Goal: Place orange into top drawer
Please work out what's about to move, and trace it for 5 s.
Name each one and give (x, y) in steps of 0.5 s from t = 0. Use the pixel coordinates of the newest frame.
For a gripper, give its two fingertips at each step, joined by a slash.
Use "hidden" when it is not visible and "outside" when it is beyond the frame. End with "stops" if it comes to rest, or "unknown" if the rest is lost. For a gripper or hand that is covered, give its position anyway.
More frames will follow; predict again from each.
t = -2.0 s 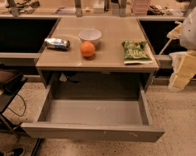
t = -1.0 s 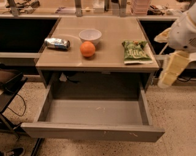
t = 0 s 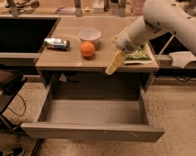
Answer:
robot gripper with yellow fingers: (108, 73)/(112, 39) (107, 71)/(112, 37) (104, 58)/(114, 25) (101, 44)/(113, 13) (96, 39)/(105, 9) (93, 45)/(100, 12) (86, 55)/(94, 18) (85, 58)/(91, 23) (85, 62)/(91, 30) (85, 65)/(92, 34) (84, 66)/(91, 35)

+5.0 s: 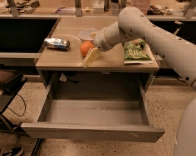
orange: (88, 49) (87, 50) (85, 52) (85, 52) (84, 40) (82, 23) (83, 19) (92, 41) (99, 66) (97, 82) (95, 87)
robot gripper with yellow fingers: (84, 66)/(91, 35) (83, 64)/(87, 38) (82, 60)/(83, 45) (82, 60)/(83, 45) (81, 49)/(81, 33) (80, 34)/(79, 14) (81, 31)/(79, 9) (89, 54)/(87, 30) (94, 78)/(96, 54) (92, 93)/(94, 72) (89, 97)/(93, 77)

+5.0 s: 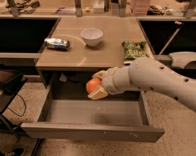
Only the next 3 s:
orange: (95, 87) (92, 94) (92, 100) (94, 101) (94, 101) (95, 100) (96, 99)
robot gripper with yellow fingers: (89, 97)/(93, 77) (88, 104)/(91, 85) (88, 109)/(91, 91) (90, 109)/(93, 93) (90, 109)/(93, 93) (91, 109)/(93, 93) (91, 108)/(95, 92)

